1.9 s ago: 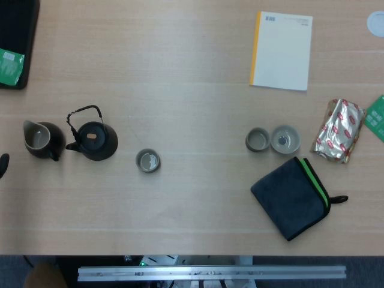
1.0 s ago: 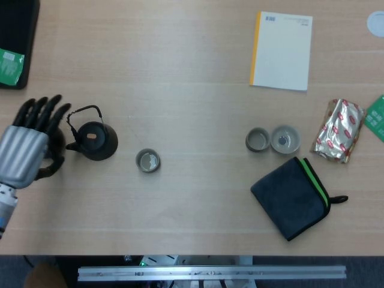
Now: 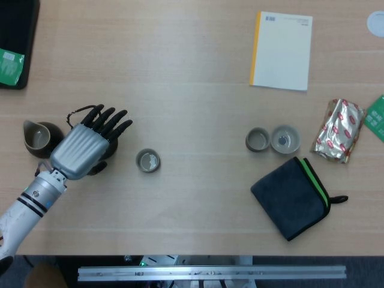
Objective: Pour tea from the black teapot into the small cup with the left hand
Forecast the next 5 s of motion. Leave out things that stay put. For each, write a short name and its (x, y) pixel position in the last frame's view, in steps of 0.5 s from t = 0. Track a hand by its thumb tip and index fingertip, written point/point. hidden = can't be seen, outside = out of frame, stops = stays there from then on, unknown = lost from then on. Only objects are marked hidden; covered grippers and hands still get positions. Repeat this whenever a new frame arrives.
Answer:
black teapot: (95, 138) (95, 138) (94, 137) (94, 135) (96, 130) (100, 121) (102, 115) stops
left robot hand: (106, 163)/(131, 122) (109, 155)/(133, 118) (101, 152)/(124, 116) (92, 150)/(115, 115) (93, 145)/(117, 109) (102, 136)/(127, 97) (112, 129)/(134, 87) (123, 136)/(138, 86) (146, 118)/(139, 84) (142, 106)/(127, 81) (121, 105)/(99, 88)

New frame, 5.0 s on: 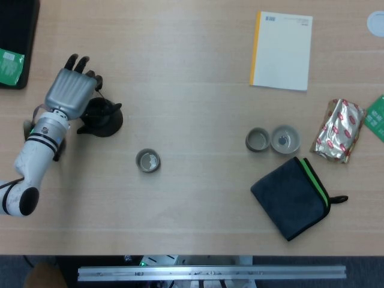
black teapot: (102, 115) (95, 116) (91, 118) (91, 120) (91, 121) (91, 121) (97, 126) (104, 131) stops
left robot hand: (121, 105)/(99, 88) (98, 106)/(80, 91) (86, 112)/(65, 96) (77, 111)/(52, 95) (76, 110)/(52, 91) (77, 118)/(56, 100) (82, 131)/(61, 115) (88, 146)/(68, 128) (62, 155)/(82, 102) (75, 153)/(95, 101) (85, 148)/(109, 98)

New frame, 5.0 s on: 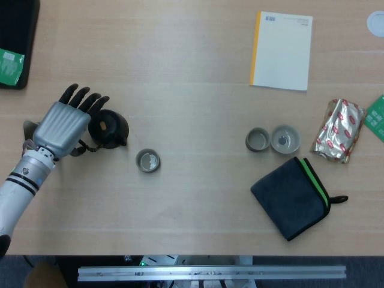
black teapot: (106, 130) (112, 125) (116, 118) stops
left robot hand: (85, 148)/(109, 98) (98, 145)/(121, 95) (107, 137)/(125, 84) (104, 138)/(121, 87) (104, 149)/(114, 112) (107, 152)/(114, 116) (104, 154)/(114, 119) (103, 156)/(108, 123) (105, 159)/(109, 128) (108, 162)/(114, 133) (110, 165)/(117, 138)

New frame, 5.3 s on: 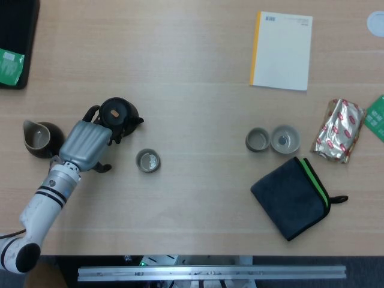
black teapot: (118, 118) (119, 121) (113, 128) (107, 133) (100, 131) (92, 129) (90, 129) (87, 130) (87, 136) (92, 141) (101, 145)
left robot hand: (110, 166)/(118, 141) (114, 164)/(112, 148) (125, 149)/(105, 142) (127, 136)/(99, 130) (118, 127)/(93, 122) (107, 119)/(85, 120) (99, 119)/(79, 120) (92, 124)/(78, 122) (93, 133)/(81, 129) (96, 143)/(87, 138) (107, 151)/(98, 145)

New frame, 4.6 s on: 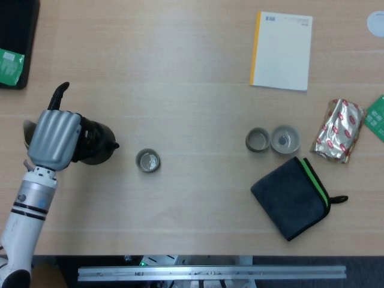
black teapot: (94, 142) (103, 146) (110, 149) (114, 150) (115, 149) (116, 149) (117, 149) (118, 148) (118, 147) (118, 145) (118, 144)
left robot hand: (97, 145)/(88, 139) (109, 153)/(101, 147) (119, 158)/(112, 151) (124, 160)/(119, 153) (126, 161)/(122, 154) (128, 162)/(124, 154) (129, 162)/(126, 155) (130, 163)/(129, 156) (130, 165)/(132, 157) stops

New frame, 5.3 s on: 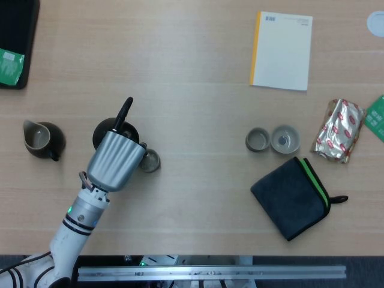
black teapot: (117, 143) (116, 143) (115, 145) (118, 142) (121, 127) (115, 126) (113, 130) (113, 132) (112, 134) stops
left robot hand: (127, 164)/(133, 156) (126, 163)/(131, 155) (127, 161)/(127, 154) (126, 152)/(122, 145) (128, 132)/(120, 125) (121, 127)/(114, 119) (119, 128)/(113, 121) (119, 131)/(114, 123) (115, 132)/(114, 124) (112, 134)/(116, 125) (107, 133)/(125, 101)

